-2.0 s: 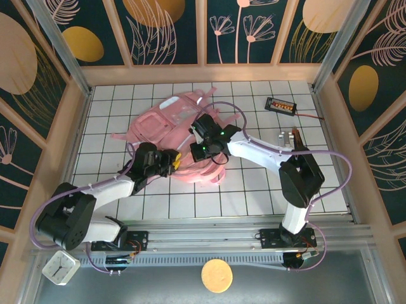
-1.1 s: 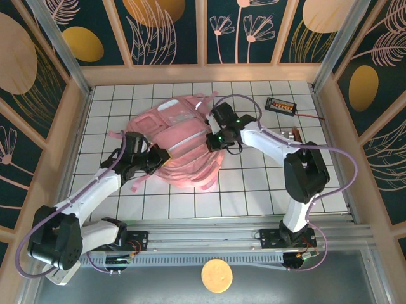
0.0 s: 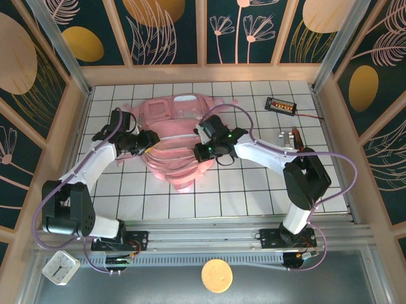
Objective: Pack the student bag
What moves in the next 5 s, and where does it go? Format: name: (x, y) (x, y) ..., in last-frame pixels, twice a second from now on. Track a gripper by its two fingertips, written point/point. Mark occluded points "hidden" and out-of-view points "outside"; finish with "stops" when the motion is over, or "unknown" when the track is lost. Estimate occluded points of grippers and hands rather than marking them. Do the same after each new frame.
robot's left gripper: (152, 146)/(159, 141) (153, 162)/(156, 146) (166, 157)/(168, 137) (169, 153)/(170, 140) (171, 150)/(171, 150) (162, 154)/(163, 154) stops
robot's right gripper: (197, 156)/(197, 155) (197, 155)/(198, 155) (197, 156)/(197, 156) (195, 156)/(196, 156) (195, 157)/(196, 157) (208, 151)/(208, 151) (220, 128)/(220, 128) (210, 134)/(218, 131) (202, 156)/(205, 148) (201, 154)/(201, 153) (204, 146)/(205, 145)

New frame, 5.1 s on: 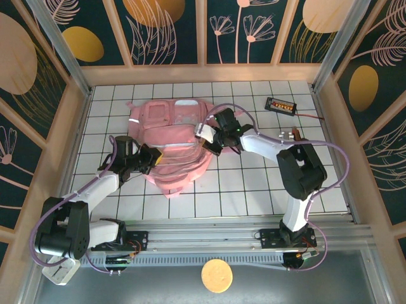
pink backpack: (174, 143) (175, 141) (175, 139) (178, 136) (182, 132) (187, 129) stops
robot's left gripper: (161, 156)/(161, 155) (161, 155)/(161, 154) (161, 154)/(161, 154) (172, 143)/(173, 140) (180, 142)/(184, 130) (160, 141)/(172, 128) (120, 134)/(140, 129) (96, 141)/(120, 131) (92, 152)/(115, 140) (99, 149)/(121, 141) (109, 139)/(131, 136)
robot's right gripper: (204, 144)/(204, 144) (202, 142)/(202, 141) (204, 139)/(213, 123) (220, 104)/(238, 92) (246, 95)/(265, 93) (249, 88)/(268, 88) (251, 91)/(271, 86) (279, 106)/(303, 105) (272, 137)/(291, 139) (272, 141)/(292, 142) (272, 135)/(292, 137)

